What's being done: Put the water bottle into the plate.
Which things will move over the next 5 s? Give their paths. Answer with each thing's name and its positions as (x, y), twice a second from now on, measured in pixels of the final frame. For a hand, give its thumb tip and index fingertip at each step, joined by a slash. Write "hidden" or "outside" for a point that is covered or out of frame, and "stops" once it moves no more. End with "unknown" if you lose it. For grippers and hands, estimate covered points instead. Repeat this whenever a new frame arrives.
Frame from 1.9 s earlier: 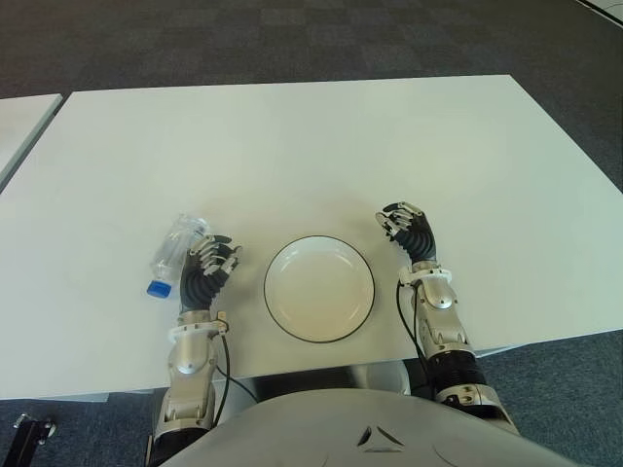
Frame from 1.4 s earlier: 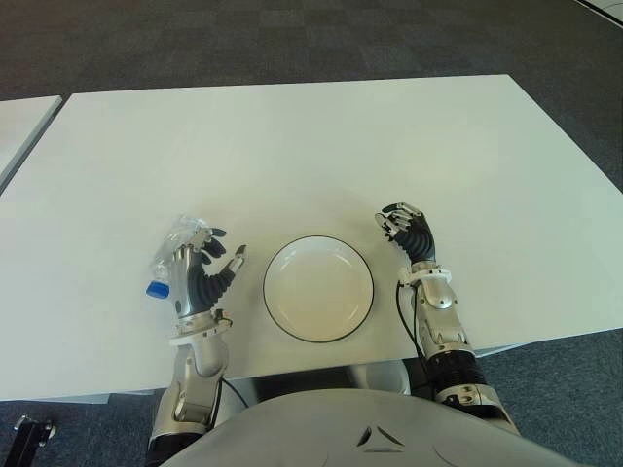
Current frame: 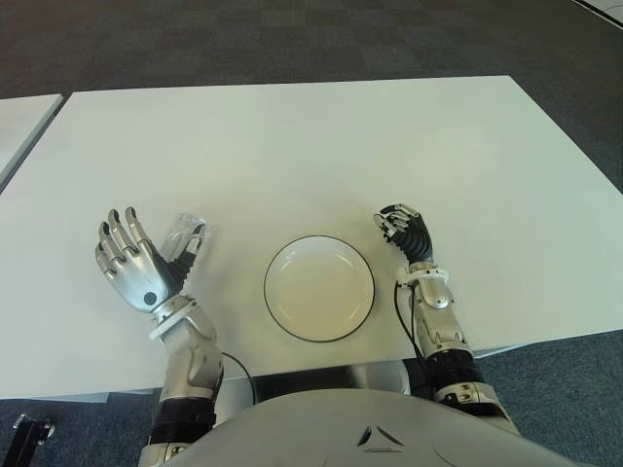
clear water bottle with blue cap: (177, 254) (177, 254) (180, 243) (182, 230) (184, 224) (185, 219) (187, 219) (192, 221) (195, 221) (198, 221) (201, 224)
left robot hand: (202, 226)/(130, 209) (207, 224)/(144, 212) (214, 221)/(159, 205) (221, 218)/(175, 195) (223, 215)/(180, 190) (223, 214)/(182, 185) (223, 215)/(185, 192) (225, 221)/(191, 196) (228, 222)/(194, 197) (231, 223)/(197, 198) (235, 225)/(201, 201)

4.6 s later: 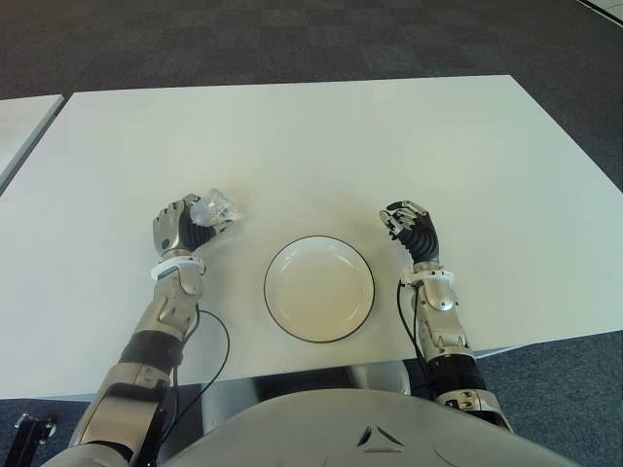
clear water bottle with blue cap: (199, 221) (202, 224) (210, 211) (230, 201) (262, 207) (293, 226) (317, 251) (324, 269) (324, 279) stops
left robot hand: (232, 223)/(198, 198) (236, 225)/(202, 201) (247, 213)/(210, 187) (270, 206)/(232, 173) (300, 220)/(269, 177) (328, 246)/(307, 198) (347, 277)/(339, 227) (350, 294)/(346, 245) (347, 305)/(347, 256) (346, 309)/(347, 260) (346, 310)/(347, 260)

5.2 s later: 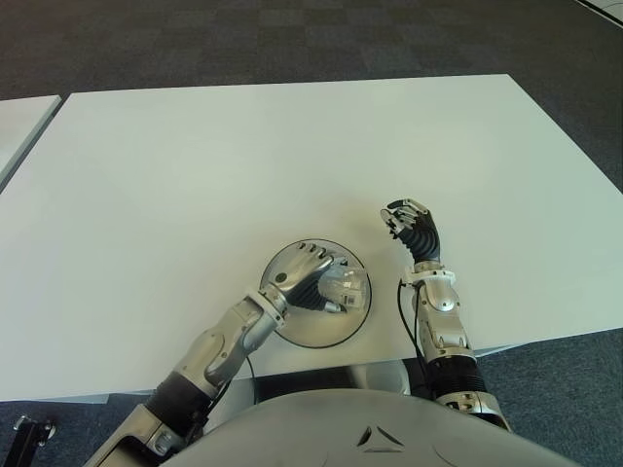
clear water bottle with blue cap: (323, 284) (321, 284) (319, 283) (317, 281) (316, 277) stops
left robot hand: (346, 310)/(347, 261) (343, 311)/(356, 250) (340, 309)/(357, 246) (340, 307)/(354, 244) (342, 302)/(351, 237) (345, 291)/(348, 225) (347, 286)/(345, 217) (347, 290)/(343, 219) (347, 294)/(342, 222) (329, 225)/(274, 156) (261, 209)/(208, 154)

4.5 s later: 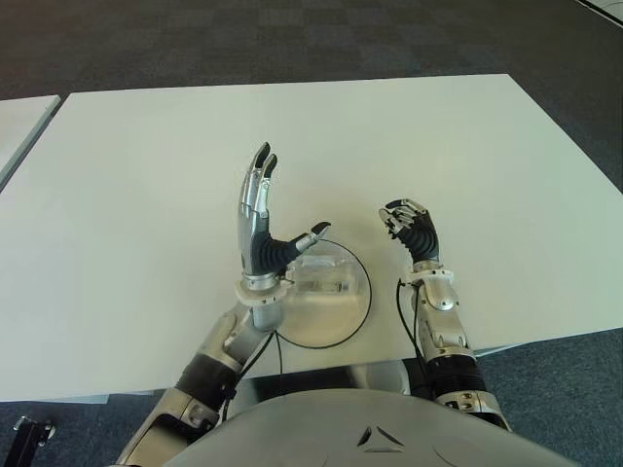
left robot hand: (329, 225)/(274, 156) (261, 209)/(208, 154) (232, 210)/(183, 167) (220, 217)/(178, 184) (226, 229)/(202, 207) (235, 236)/(221, 227) (241, 234)/(231, 233) (244, 231)/(235, 234) (246, 229)/(238, 233) stops

